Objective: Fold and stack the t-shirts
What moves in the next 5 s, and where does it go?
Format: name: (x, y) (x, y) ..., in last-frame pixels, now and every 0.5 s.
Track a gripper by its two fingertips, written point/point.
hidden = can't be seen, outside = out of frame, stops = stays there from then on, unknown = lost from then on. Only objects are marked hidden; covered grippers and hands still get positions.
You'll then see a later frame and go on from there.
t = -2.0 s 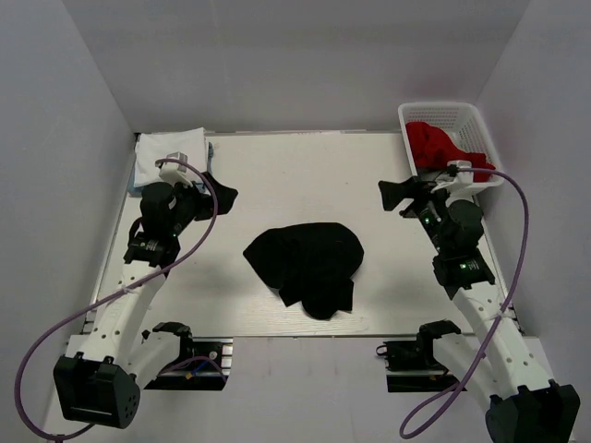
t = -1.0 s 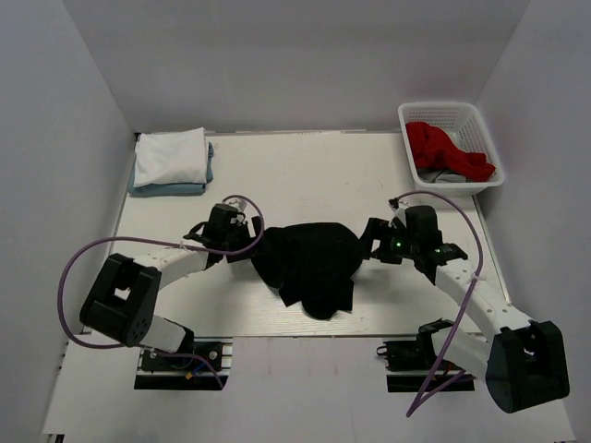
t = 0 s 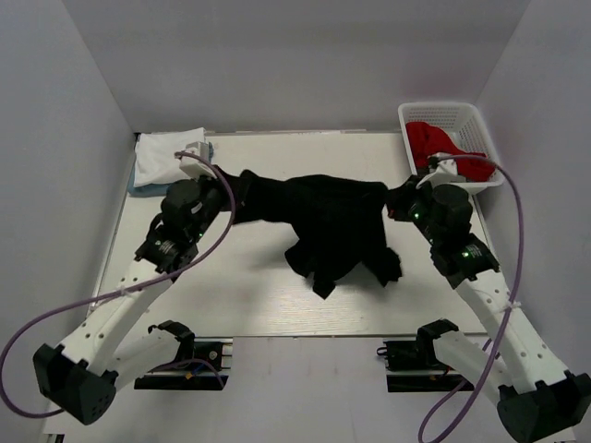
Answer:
black t-shirt: (328, 221) (337, 163) (328, 188) (317, 156) (286, 116) (317, 228) (317, 228) (317, 228) (314, 229) (306, 227) (306, 227)
robot's left gripper: (249, 178)/(249, 178) (190, 119)/(190, 119) (128, 105)/(128, 105) (203, 40)/(203, 40) (146, 104)/(146, 104) (176, 196)/(207, 181) (241, 169)/(270, 163) (257, 184)/(282, 178) (237, 242)/(263, 234) (231, 239)/(258, 229) (215, 268)/(242, 257)
robot's right gripper: (384, 191)/(384, 191) (454, 115)/(454, 115) (478, 90)/(478, 90) (380, 39)/(380, 39) (403, 68)/(403, 68) (375, 180)/(406, 175) (366, 198)/(395, 199) (343, 240)/(368, 242) (347, 214)/(372, 221) (346, 182)/(372, 183) (332, 260)/(356, 259)

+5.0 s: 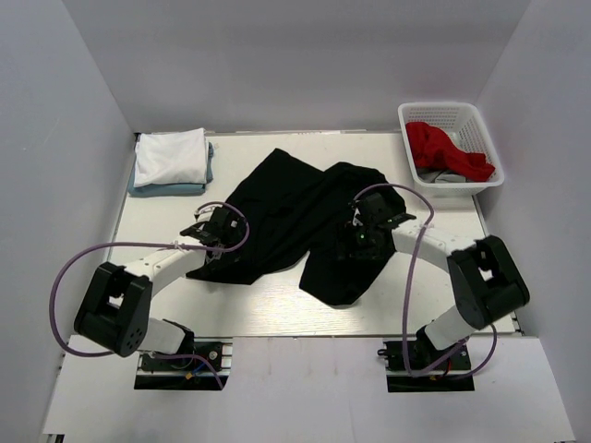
black t-shirt: (306, 227) (309, 223) (311, 224) (311, 224) (311, 224) (313, 222) (315, 204) (302, 188) (300, 215) (307, 214) (300, 219)
robot's left gripper: (215, 268)/(242, 257) (215, 267)/(242, 255) (192, 274)/(217, 254) (176, 295)/(196, 273) (195, 266)/(195, 265) (199, 250)/(199, 250) (190, 193)/(190, 193) (143, 113)/(143, 113) (52, 104)/(52, 104) (33, 74)/(33, 74) (30, 84)/(30, 84)
robot's right gripper: (333, 259)/(358, 259) (360, 227)/(386, 232) (380, 250)/(408, 259) (383, 267)/(410, 277) (388, 266)/(397, 270) (403, 259)/(403, 259) (425, 210)/(425, 210) (502, 129)/(502, 129) outside outside outside

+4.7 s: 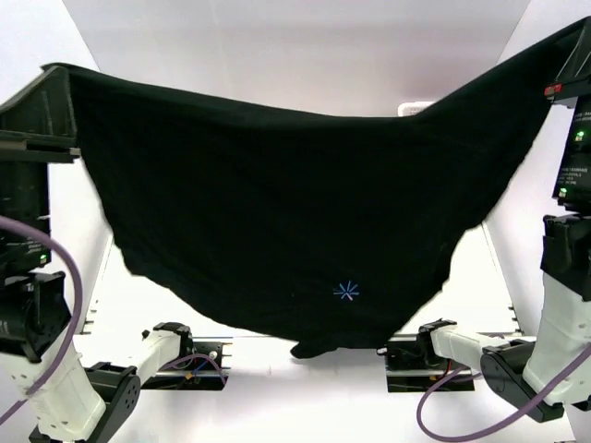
black t-shirt: (300, 205) (300, 228) (298, 250) (298, 248) (300, 225) (299, 216) (299, 216) (299, 216) (301, 217) (307, 220) (309, 221)
robot's left gripper: (56, 61)/(56, 61) outside outside (100, 67)/(100, 67) (179, 117)/(179, 117) (199, 144)/(220, 129) (192, 146)/(218, 131) (196, 228)/(220, 212) (213, 241)/(235, 226) (227, 258)/(249, 245) (186, 271)/(208, 248)
robot's right gripper: outside outside outside (554, 0)/(554, 0) (401, 76)/(401, 76) (362, 114)/(388, 115) (364, 143)/(392, 147) (353, 233)/(378, 239) (362, 238)/(387, 247) (384, 242)/(409, 253) (373, 221)/(398, 227)

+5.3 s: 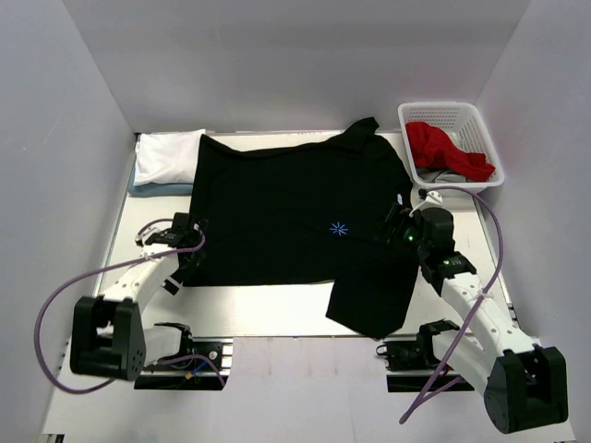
black t-shirt: (309, 221) (309, 221) (309, 221) (309, 221) (309, 220) (308, 211) (306, 196) (306, 187) stops
robot's left gripper: (175, 288)/(193, 266) (189, 273)/(189, 273) (192, 277)/(192, 277) (193, 277)/(193, 277) (194, 278)/(194, 278) (196, 254)/(196, 254) (194, 216)/(194, 216) (197, 199)/(202, 192) (195, 200)/(213, 177) (215, 216)/(235, 197) (214, 225)/(235, 207)
robot's right gripper: (370, 223)/(393, 229) (370, 235)/(395, 243) (365, 279)/(390, 287) (365, 306)/(389, 315) (376, 312)/(376, 312) (366, 249)/(366, 249) (371, 195)/(371, 195) (376, 171)/(377, 171) (357, 174)/(382, 182) (356, 197)/(376, 203) (370, 180)/(370, 180)

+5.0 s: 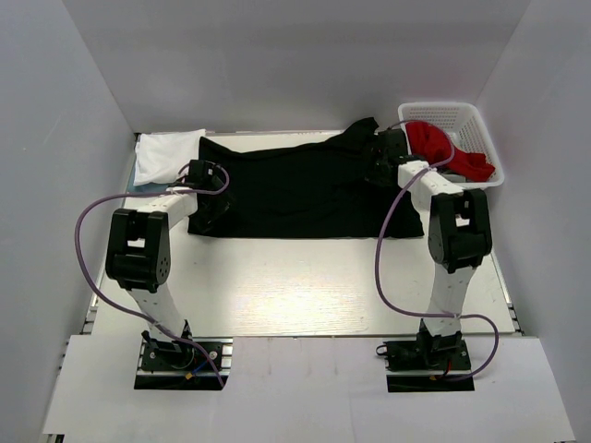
black t-shirt: (306, 187) (306, 187) (306, 187) (306, 187) (306, 186) (306, 186) (306, 194) (313, 238) stops
robot's left gripper: (214, 225)/(235, 207) (210, 226)/(231, 208) (207, 228)/(228, 210) (205, 231)/(226, 213) (203, 232)/(225, 214) (207, 221)/(230, 204) (211, 232)/(233, 216) (199, 293)/(222, 272) (193, 238)/(214, 216) (185, 215)/(204, 195) (194, 207)/(200, 201)
robot's right gripper: (370, 180)/(370, 180) (367, 144)/(391, 150) (351, 171)/(376, 174) (356, 177)/(379, 184) (364, 158)/(386, 166) (361, 178)/(385, 186) (362, 217)/(385, 227) (375, 267)/(400, 279) (371, 224)/(396, 234) (368, 209)/(393, 219) (369, 212)/(394, 222)

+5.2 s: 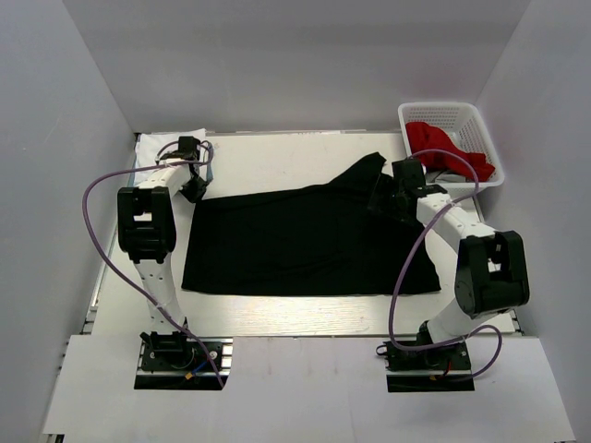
black t-shirt: (313, 238) (313, 238) (313, 238) (313, 238) (313, 238) (313, 238) (313, 239) (311, 246) (311, 250) stops
robot's left gripper: (197, 201)/(197, 201) (197, 202)/(197, 202) (196, 204)/(196, 204) (197, 203)/(197, 203) (195, 198)/(195, 198) (195, 198)/(195, 198) (193, 198)/(193, 198) (190, 199)/(190, 199) (188, 220)/(192, 217) (173, 230)/(194, 207) (212, 231)/(233, 213)
robot's right gripper: (372, 208)/(397, 218) (363, 172)/(385, 181) (363, 154)/(379, 160) (376, 161)/(376, 161) (369, 149)/(386, 155) (373, 162)/(373, 162) (384, 163)/(384, 163) (401, 192)/(401, 192) (400, 240)/(404, 242) (393, 239)/(420, 252) (371, 237)/(394, 248)

